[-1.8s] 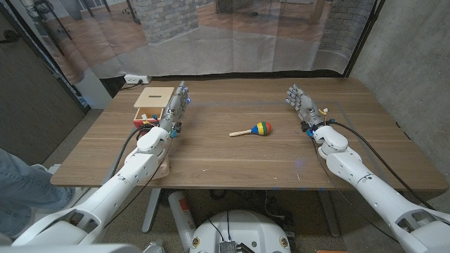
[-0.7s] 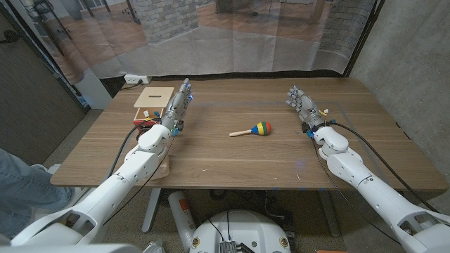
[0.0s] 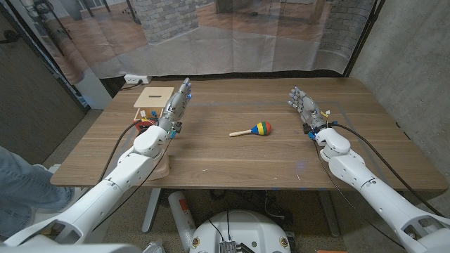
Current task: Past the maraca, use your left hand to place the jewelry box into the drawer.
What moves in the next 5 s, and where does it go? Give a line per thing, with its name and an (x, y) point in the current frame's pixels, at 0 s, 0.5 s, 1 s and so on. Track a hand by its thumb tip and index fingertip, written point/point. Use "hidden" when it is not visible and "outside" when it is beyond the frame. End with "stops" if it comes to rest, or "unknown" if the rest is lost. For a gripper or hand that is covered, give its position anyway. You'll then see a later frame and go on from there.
left robot hand: (189, 84)/(188, 78) (186, 86)/(185, 80) (183, 88)/(183, 82) (179, 89)/(180, 84) (176, 92)/(178, 86) (174, 94)/(176, 89) (173, 98)/(173, 92) (172, 102)/(169, 96) (170, 107)/(166, 99) (168, 111)/(163, 103) (166, 116)/(158, 107)

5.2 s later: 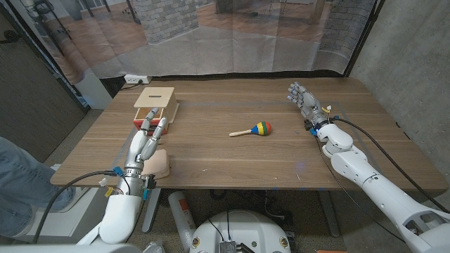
left robot hand: (165, 118)/(156, 108) (166, 122)/(153, 110) (163, 128)/(147, 116) (162, 132)/(143, 120) (162, 135)/(142, 121) (162, 138)/(140, 122) (161, 141)/(136, 124) (163, 145)/(139, 128) (167, 149)/(142, 129) (171, 152)/(144, 130) (175, 155)/(146, 132)

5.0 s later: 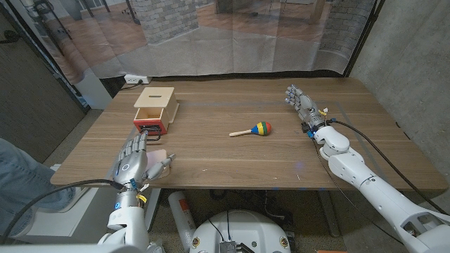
left robot hand: (174, 155)/(146, 131) (177, 158)/(150, 135) (179, 162)/(151, 139) (179, 164)/(152, 143) (181, 166)/(155, 145) (178, 167)/(156, 147) (174, 168)/(158, 149) (174, 167)/(161, 149) (174, 165)/(162, 148) (174, 164)/(163, 146) (173, 160)/(164, 144)

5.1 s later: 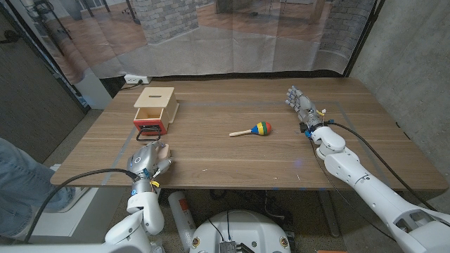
pink jewelry box: (154, 157) (154, 152) (155, 149) (154, 145) (151, 140) (148, 135) (142, 129) (138, 124) (135, 119) (134, 115) (136, 112)
left robot hand: (172, 159)/(164, 143) (172, 152)/(165, 138) (174, 148)/(166, 134) (174, 144)/(165, 130) (169, 139)/(162, 126) (164, 135)/(158, 121) (158, 129)/(151, 115) (155, 124)/(147, 111) (151, 118)/(145, 107) (148, 113)/(144, 103) (149, 110)/(146, 100)

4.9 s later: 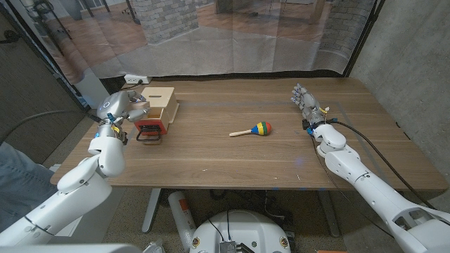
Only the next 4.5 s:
pink jewelry box: (136, 112) (138, 112) (141, 113) (143, 114) (145, 114) (147, 113) (148, 114) (148, 118) stops
left robot hand: (149, 110)/(146, 100) (152, 110)/(148, 101) (154, 111)/(150, 101) (156, 112)/(152, 103) (158, 113)/(154, 103) (160, 111)/(156, 101) (162, 108)/(157, 98) (164, 104)/(157, 96) (162, 101)/(150, 92) (160, 97)/(146, 88)

